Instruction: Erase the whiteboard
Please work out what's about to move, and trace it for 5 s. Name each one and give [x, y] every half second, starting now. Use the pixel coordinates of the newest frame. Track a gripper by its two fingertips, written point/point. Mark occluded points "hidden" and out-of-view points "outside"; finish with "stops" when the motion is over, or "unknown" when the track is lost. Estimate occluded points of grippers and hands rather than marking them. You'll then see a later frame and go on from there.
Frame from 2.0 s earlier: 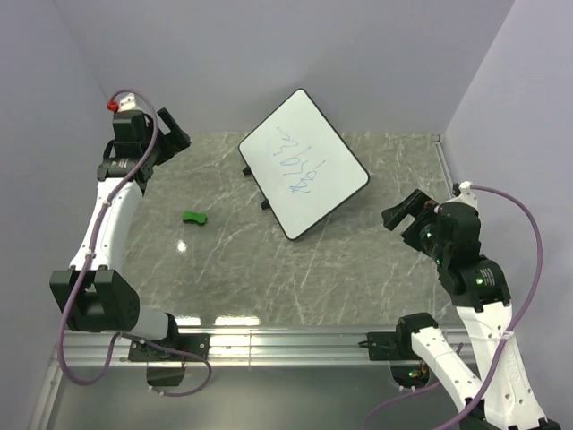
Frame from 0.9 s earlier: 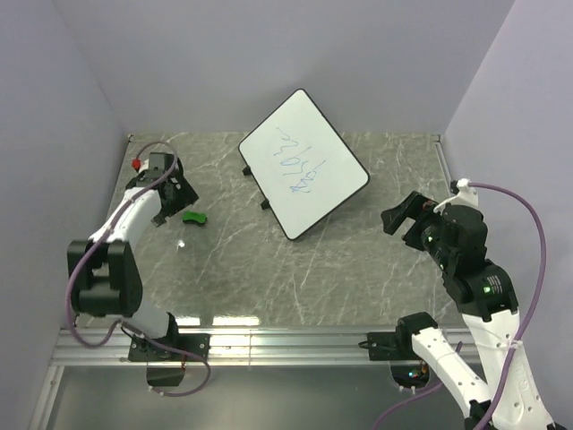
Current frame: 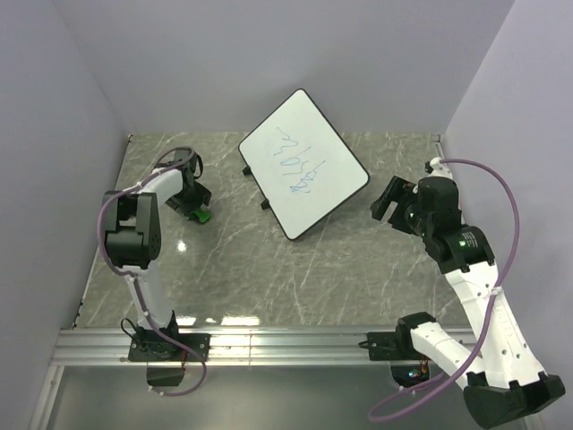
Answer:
green eraser: [199, 213] [207, 201] [245, 169] [280, 162] [303, 166] [311, 169] [285, 186] [293, 188] [282, 197] [276, 192] [281, 177]
robot's left gripper: [194, 218]/[205, 205] [203, 207]/[203, 207] [241, 157]/[242, 157] [281, 159]/[281, 159] [302, 164]/[303, 164] [316, 166]/[316, 166] [281, 189]/[281, 189] [300, 186]/[300, 186] [286, 196]/[287, 196] [275, 193]/[275, 193] [288, 170]/[288, 170]
robot's right gripper: [373, 205]/[400, 216] [357, 143]/[382, 152] [353, 142]/[366, 149] [334, 163]/[339, 165] [327, 170]/[328, 170] stops

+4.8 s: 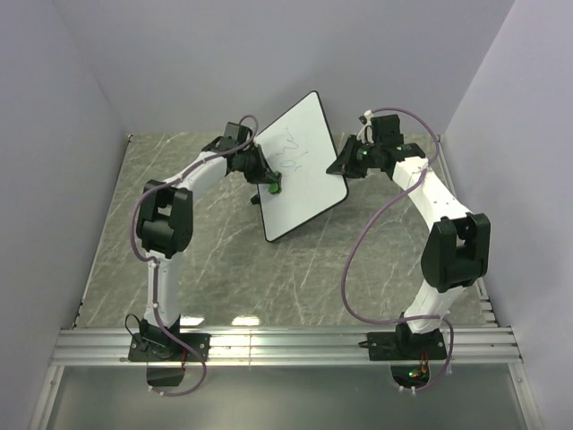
green eraser: [276, 183] [291, 163] [280, 159] [279, 162] [289, 163] [287, 158] [302, 153] [284, 152] [283, 158] [285, 159] [264, 156]
black-framed whiteboard: [297, 167] [297, 167] [296, 168] [296, 168] [295, 168] [295, 168] [290, 169] [287, 178] [286, 185] stops
robot's left gripper: [278, 182]/[278, 182] [309, 157]/[310, 157] [268, 161]/[268, 161] [280, 163]/[281, 162] [293, 160]/[293, 160] [280, 160]/[280, 160] [315, 150]/[315, 149] [271, 148]/[271, 148] [278, 154]/[279, 154] [299, 158]/[299, 158] [262, 156]/[262, 156]
robot's right gripper: [328, 173]/[329, 173] [329, 175]/[330, 176] [327, 176]/[328, 176] [326, 178]/[327, 178] [323, 178]/[325, 178] [323, 178]/[325, 179] [317, 184]/[318, 184] [316, 203]/[317, 203] [314, 203]/[315, 204] [314, 203]/[315, 204] [311, 207]/[312, 208]

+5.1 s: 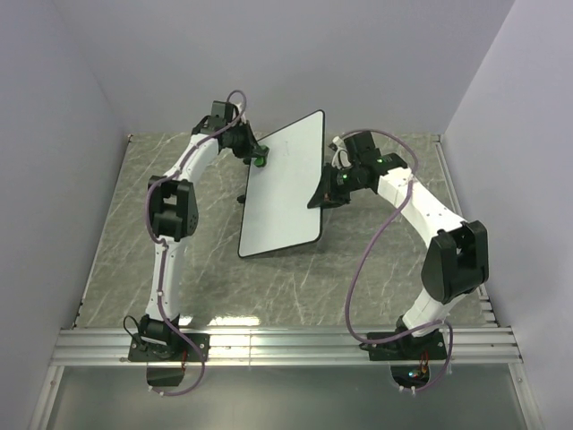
green eraser: [261, 157] [295, 144] [257, 144] [260, 148] [287, 156] [239, 149] [203, 166] [176, 193] [172, 225] [167, 233] [167, 233]
black-framed whiteboard: [283, 185] [269, 193] [268, 194] [268, 195] [268, 196] [263, 185] [259, 175] [256, 169] stops
robot's left gripper: [264, 155]/[265, 155] [296, 141]/[297, 141] [258, 144]/[258, 144] [257, 147]/[258, 147] [297, 157]/[297, 157] [232, 151]/[232, 151] [199, 155]/[200, 155] [174, 190]/[175, 189] [166, 224]/[176, 217] [167, 226]/[185, 212] [207, 162]/[226, 150]
robot's right gripper: [310, 208]/[312, 208] [301, 215]/[304, 215] [300, 217]/[304, 218] [300, 219]/[303, 220] [301, 223]/[305, 224] [296, 201]/[300, 202] [291, 167]/[291, 167] [286, 165]/[286, 165] [284, 163]/[303, 168] [330, 136]/[351, 143] [342, 169]/[364, 177]

